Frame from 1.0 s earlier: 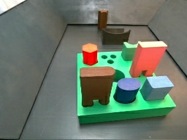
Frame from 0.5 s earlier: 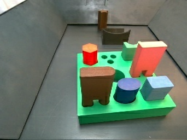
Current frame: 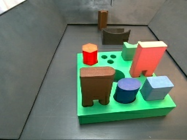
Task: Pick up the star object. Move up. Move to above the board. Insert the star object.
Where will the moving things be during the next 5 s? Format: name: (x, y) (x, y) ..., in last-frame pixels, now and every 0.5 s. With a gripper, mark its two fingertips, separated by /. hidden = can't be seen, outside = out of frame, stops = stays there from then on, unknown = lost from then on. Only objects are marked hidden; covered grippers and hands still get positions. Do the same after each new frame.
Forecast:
brown star peg: (103, 20) (103, 20) (104, 20) (104, 20) (104, 19) (105, 15) (106, 6) (106, 1) hidden hidden hidden
gripper: (111, 6)/(95, 6) (113, 13)/(98, 13) (114, 18)/(99, 18) (109, 18)/(103, 18) (109, 18)/(102, 18) (110, 13)/(103, 13) (111, 2)/(104, 2) outside outside outside outside

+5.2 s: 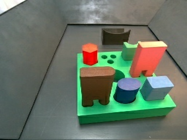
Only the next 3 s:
brown star peg: hidden hidden (90, 4) (91, 20) (92, 37) (92, 47) (93, 58)
gripper: outside outside outside (108, 20)/(88, 18) (100, 36)/(82, 34) (96, 52)/(81, 49) (100, 62)/(87, 58)

